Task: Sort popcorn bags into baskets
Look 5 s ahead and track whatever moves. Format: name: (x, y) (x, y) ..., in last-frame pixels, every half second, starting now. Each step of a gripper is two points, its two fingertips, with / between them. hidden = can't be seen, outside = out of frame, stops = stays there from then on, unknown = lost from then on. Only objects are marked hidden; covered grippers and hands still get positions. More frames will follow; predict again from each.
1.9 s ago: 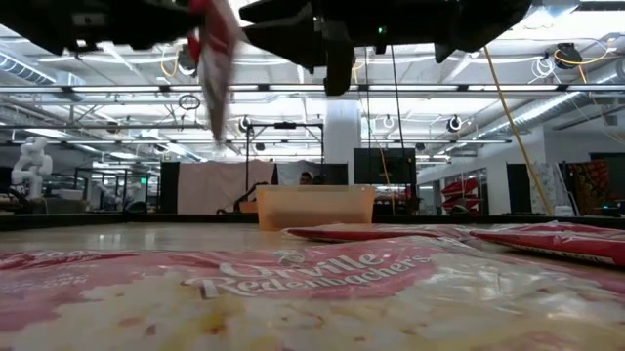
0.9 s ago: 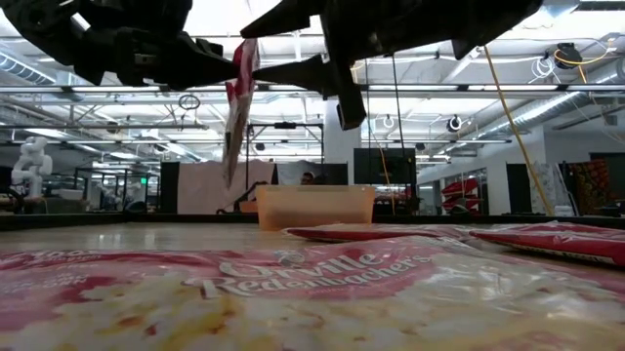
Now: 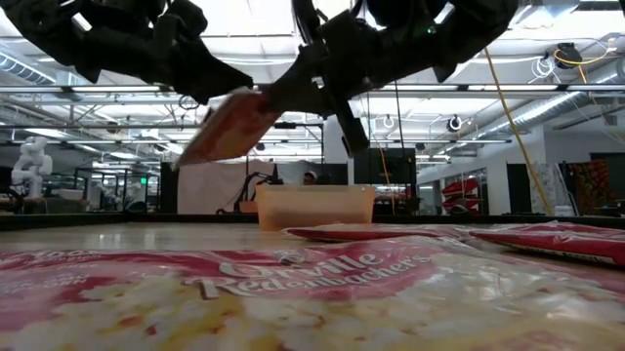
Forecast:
red popcorn bag: (228, 130) (242, 115) (245, 118) (254, 123) (289, 101) (303, 152) (309, 173) (312, 192) (312, 204) (312, 210) (312, 210)
robot's left gripper: (252, 86)/(251, 83) (249, 52)/(246, 39) (237, 80)/(241, 79) (245, 81)/(246, 81) (268, 69)/(268, 68) (283, 120)/(284, 119) (301, 140)/(304, 136) (288, 161)/(299, 150) (264, 135)/(280, 125) (269, 137)/(276, 128) (282, 166)/(284, 160)
robot's right gripper: (260, 105)/(259, 103) (265, 100)/(265, 100) (263, 98)/(263, 98) (278, 80)/(279, 79) (347, 81)/(351, 79) (381, 88)/(385, 87) (389, 96)/(393, 95) (388, 95)/(393, 95) (388, 92)/(392, 93) (434, 146)/(435, 152) (471, 225)/(477, 234)

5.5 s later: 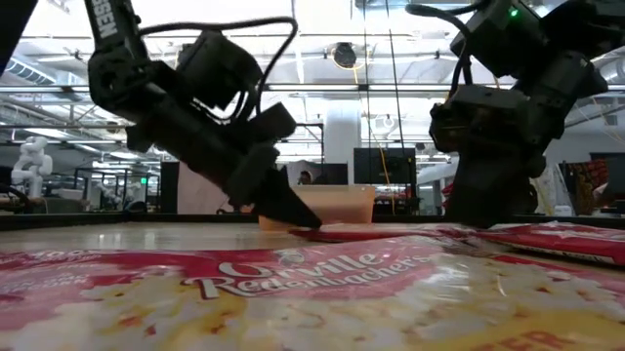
red popcorn bag: (381, 233) (367, 189) (354, 145) (337, 103) (324, 87) (304, 77) (281, 63) (279, 70) (285, 85) (312, 117) (318, 147)
robot's left gripper: (314, 224)/(315, 225) (296, 214)/(296, 215) (248, 118)/(249, 118) (259, 98)/(260, 92) (282, 96)/(286, 86) (279, 81)/(280, 79) (241, 71)/(241, 69) (247, 79)/(247, 77) (247, 91)/(248, 85) (240, 132)/(246, 121) (243, 126)/(246, 113)
robot's right gripper: (450, 219)/(462, 238) (429, 215)/(429, 215) (401, 127)/(401, 127) (388, 93)/(388, 93) (371, 74)/(371, 74) (369, 66)/(370, 65) (358, 80)/(360, 87) (313, 71)/(313, 81) (309, 77)/(309, 77) (332, 105)/(332, 106) (332, 140)/(332, 141)

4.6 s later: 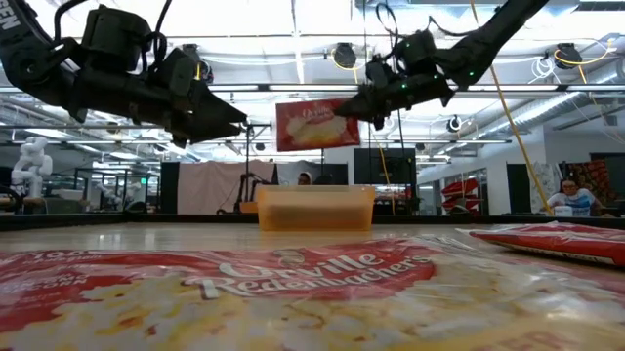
red popcorn bag: (318, 124) (318, 152) (319, 160) (320, 166) (314, 180) (316, 199) stops
robot's left gripper: (241, 131)/(246, 119) (243, 125)/(246, 113) (244, 119)/(247, 106) (244, 118)/(247, 105) (244, 118)/(247, 106) (244, 118)/(247, 106) (244, 119)/(247, 107) stops
robot's right gripper: (334, 111)/(335, 112) (332, 143)/(332, 143) (333, 147)/(333, 148) (332, 155)/(333, 156) (330, 164)/(330, 166) (330, 167)/(333, 172) (315, 172)/(319, 176) (338, 192)/(338, 192) (337, 184)/(337, 184) (339, 200)/(340, 200) (337, 170)/(338, 170)

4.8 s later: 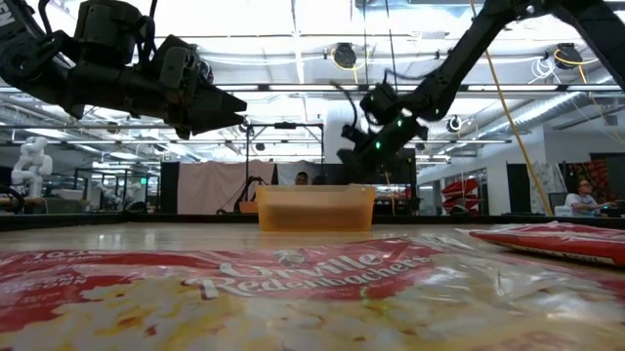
red popcorn bag: (564, 243) (564, 243) (563, 242) (562, 241) (560, 242) (559, 246) (560, 246) (524, 231) (463, 205) (401, 178) (357, 145)
red popcorn bag: (561, 232) (561, 232) (561, 232) (561, 232) (558, 232) (545, 233) (530, 234) (520, 234) (514, 234) (508, 234) (506, 234)
robot's left gripper: (244, 120)/(247, 108) (242, 122)/(242, 107) (236, 111)/(230, 91) (238, 116)/(237, 100) (239, 119)/(240, 105) (240, 122)/(241, 108) (239, 124)/(240, 110) (240, 121)/(241, 107) (257, 100)/(260, 83) (328, 135)/(340, 119) (348, 127)/(349, 126)
robot's right gripper: (337, 188)/(337, 188) (377, 150)/(377, 150) (488, 149)/(488, 153) (578, 189)/(584, 207) (555, 217)/(562, 238) (490, 190)/(496, 210) (532, 221)/(540, 240) (480, 229)/(481, 230) (380, 134)/(380, 134) (367, 115)/(367, 115) (363, 91)/(363, 91)

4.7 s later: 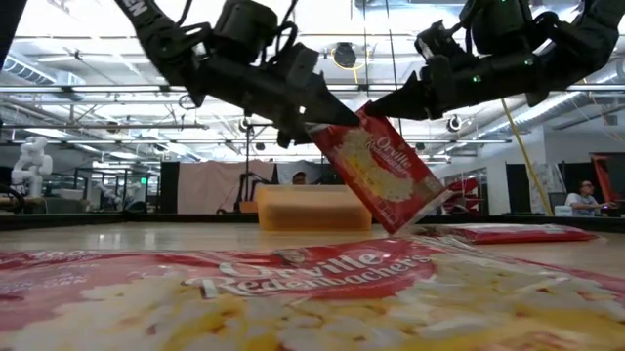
red popcorn bag: (377, 168) (343, 130) (310, 92) (308, 125) (310, 152) (311, 171) (309, 188) (309, 194) (311, 198) (315, 199) (320, 199)
robot's left gripper: (345, 138)/(355, 124) (333, 109)/(334, 107) (291, 73)/(292, 72) (287, 108)/(288, 107) (290, 142)/(291, 140) (290, 154)/(298, 145) (283, 168)/(300, 152) (270, 154)/(284, 142) (273, 156)/(278, 149) (257, 178)/(261, 177) (268, 187)/(272, 187)
robot's right gripper: (366, 111)/(366, 111) (366, 79)/(366, 79) (374, 82)/(377, 82) (384, 113)/(387, 112) (385, 117)/(388, 116) (385, 117)/(388, 116) (384, 114)/(387, 113) (383, 108)/(386, 107) (383, 107)/(387, 106) (391, 146)/(393, 146) (390, 142)/(391, 143)

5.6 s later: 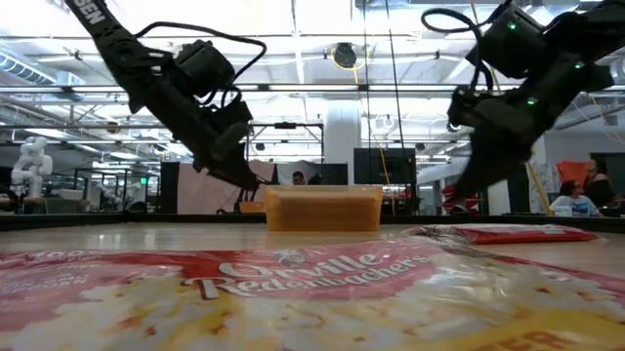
red popcorn bag: (506, 234) (506, 234) (493, 235) (459, 213) (427, 190) (416, 179) (387, 156) (330, 91) (304, 86) (296, 104) (298, 107)
robot's left gripper: (252, 188)/(256, 187) (261, 175)/(264, 172) (268, 162)/(270, 160) (279, 137)/(279, 133) (325, 136)/(330, 123) (373, 194)/(385, 182) (351, 162)/(352, 162) (283, 67)/(283, 68) (271, 75)/(270, 77) (266, 91)/(266, 93) (264, 93)/(263, 96)
robot's right gripper: (452, 194)/(453, 196) (510, 209)/(517, 213) (500, 229)/(516, 238) (455, 193)/(455, 193) (431, 151)/(431, 151) (424, 129)/(424, 129) (419, 95)/(419, 97) (406, 76)/(407, 101) (368, 75)/(369, 111) (332, 80)/(333, 113) (332, 92)/(334, 123)

